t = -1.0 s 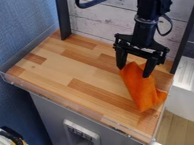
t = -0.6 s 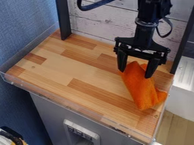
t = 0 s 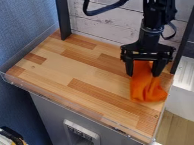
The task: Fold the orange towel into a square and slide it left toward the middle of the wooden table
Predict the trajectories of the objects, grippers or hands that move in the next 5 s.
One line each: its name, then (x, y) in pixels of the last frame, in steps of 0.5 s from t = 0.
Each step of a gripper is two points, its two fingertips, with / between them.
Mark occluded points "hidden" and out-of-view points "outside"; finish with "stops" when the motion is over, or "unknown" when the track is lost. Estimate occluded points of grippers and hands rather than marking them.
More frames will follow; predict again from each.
orange towel: (145, 83) (144, 84) (138, 86) (138, 86) (138, 85) (132, 85) (120, 87) (109, 88) (108, 89) (106, 90) (105, 90)
black robot gripper: (130, 76)/(155, 77) (136, 78)/(152, 77) (145, 84)/(149, 84) (145, 90)/(149, 90) (142, 91)/(146, 91) (133, 91)/(137, 92) (118, 92)/(123, 93) (105, 92)/(114, 95) (106, 91)/(122, 96) (107, 89)/(129, 98) (108, 89)/(133, 99)

